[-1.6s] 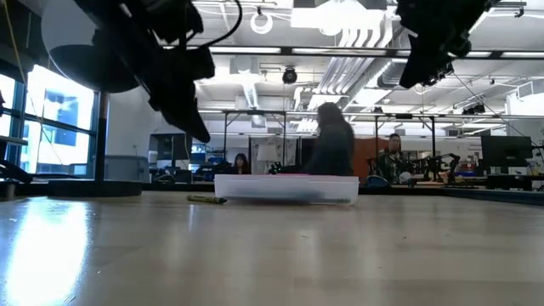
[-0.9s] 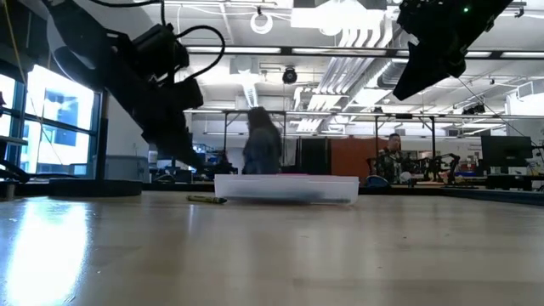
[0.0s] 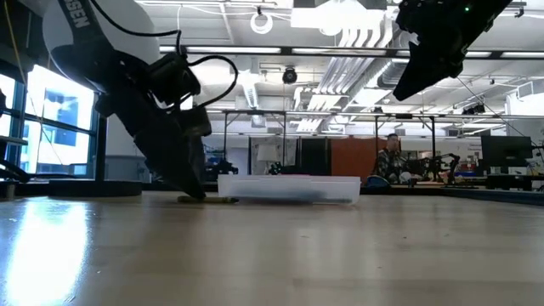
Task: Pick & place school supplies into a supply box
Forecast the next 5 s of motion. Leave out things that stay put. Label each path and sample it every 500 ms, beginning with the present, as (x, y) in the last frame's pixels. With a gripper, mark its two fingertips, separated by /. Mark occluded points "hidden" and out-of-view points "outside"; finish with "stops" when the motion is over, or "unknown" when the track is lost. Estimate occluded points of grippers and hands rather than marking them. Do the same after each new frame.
yellow crayon: (208, 200) (209, 201) (211, 202) (211, 202) (211, 202) (211, 202) (211, 202) (211, 202) (216, 202) (249, 179) (286, 146)
robot's left gripper: (203, 202)/(201, 199) (197, 206)/(197, 205) (186, 204)/(187, 203) (184, 206)/(189, 202) (189, 216)/(196, 212) (202, 207)/(209, 206) (212, 225)/(220, 225) (213, 225)/(220, 225) (216, 228)/(218, 228) (256, 209)/(258, 209) (312, 140)/(314, 140)

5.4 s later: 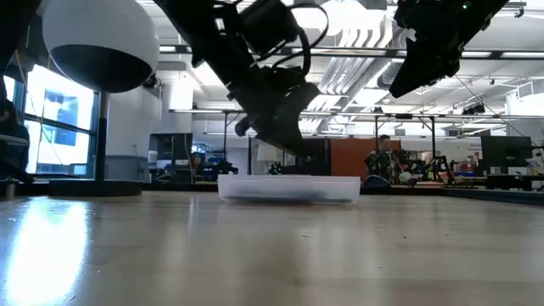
translucent supply box with pink lid: (289, 189) (289, 189) (289, 189) (289, 189) (289, 189) (289, 189) (289, 189) (289, 189) (289, 189) (278, 188) (263, 184)
robot's left gripper: (303, 157)/(307, 156) (298, 170)/(303, 169) (295, 170)/(304, 169) (304, 127)/(315, 124) (275, 92)/(285, 91) (271, 17)/(280, 12) (245, 23)/(253, 22) (240, 21)/(248, 21) stops
robot's right gripper: (391, 94)/(394, 95) (391, 94)/(394, 95) (391, 93)/(394, 95) (371, 106)/(375, 106) (352, 123)/(353, 124) (332, 152)/(334, 151) (309, 157)/(312, 157) (311, 173)/(314, 173) (321, 179)/(323, 178) (325, 191)/(326, 190) (325, 179)/(326, 179)

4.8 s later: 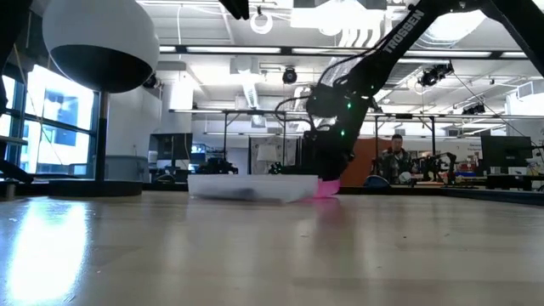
translucent supply box with pink lid: (263, 188) (263, 178) (257, 166) (241, 160) (237, 160) (237, 159) (236, 159) (237, 154) (253, 181) stops
robot's left gripper: (240, 22)/(248, 22) (240, 22)/(249, 21) (234, 14)/(244, 12) outside (188, 43)/(199, 20) (204, 171)/(219, 163) (214, 171)/(230, 164) (216, 171)/(232, 164) (218, 170)/(234, 164) (235, 111)/(250, 100) (190, 146)/(205, 145)
robot's right gripper: (325, 190)/(326, 189) (324, 156)/(324, 156) (316, 122)/(316, 122) (307, 107)/(307, 107) (309, 94)/(309, 94) (307, 98)/(307, 97) (302, 101)/(302, 101) (301, 91)/(302, 90) (299, 90)/(301, 88) (291, 92)/(294, 90) (316, 128)/(318, 125)

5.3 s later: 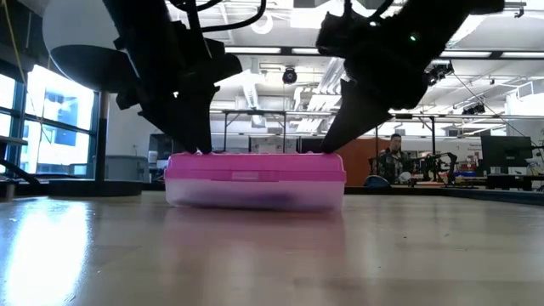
translucent supply box with pink lid: (255, 182) (255, 182) (255, 182) (257, 182) (269, 182) (286, 182) (296, 182) stops
robot's left gripper: (190, 159)/(205, 158) (194, 136)/(209, 131) (188, 98)/(201, 93) (203, 148)/(218, 145) (239, 156)/(257, 147) (249, 140)/(267, 129) (198, 13)/outside (111, 31)/(100, 16) outside outside (110, 31)/(94, 20)
robot's right gripper: (327, 171)/(329, 167) (324, 92)/(323, 93) (370, 62)/(369, 68) (376, 76)/(374, 86) (376, 74)/(373, 84) (377, 76)/(374, 85) (421, 4)/(411, 17) (469, 1)/(455, 15) outside/(456, 6) outside outside

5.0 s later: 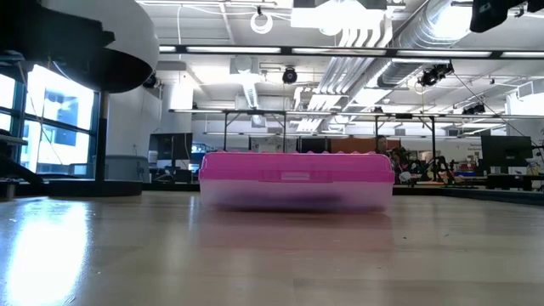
robot's left gripper: (110, 31)/(94, 20) (108, 53)/(92, 40) stops

